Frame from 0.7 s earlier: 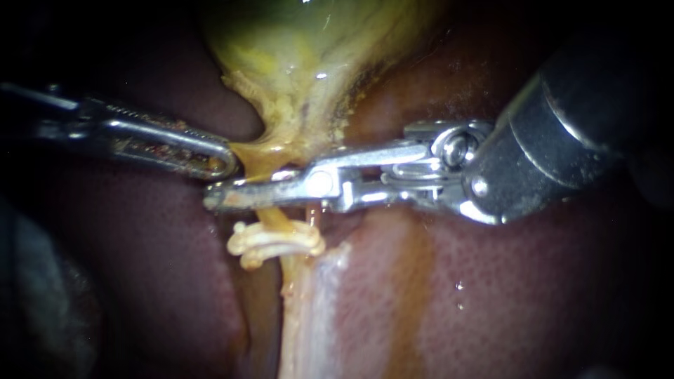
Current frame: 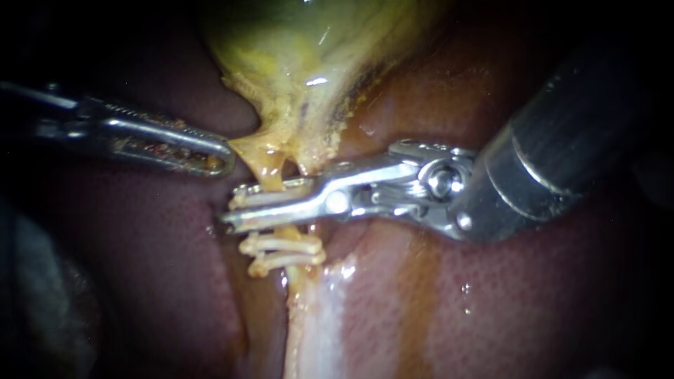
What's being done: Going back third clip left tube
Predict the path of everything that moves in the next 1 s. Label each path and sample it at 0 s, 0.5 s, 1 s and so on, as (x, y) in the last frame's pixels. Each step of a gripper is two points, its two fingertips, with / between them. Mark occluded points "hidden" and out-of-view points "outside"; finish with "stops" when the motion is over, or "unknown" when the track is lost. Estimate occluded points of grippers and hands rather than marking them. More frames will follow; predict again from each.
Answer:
right gripper: (221, 224)/(234, 194) (260, 245)/(280, 182) (361, 253)/(364, 181)

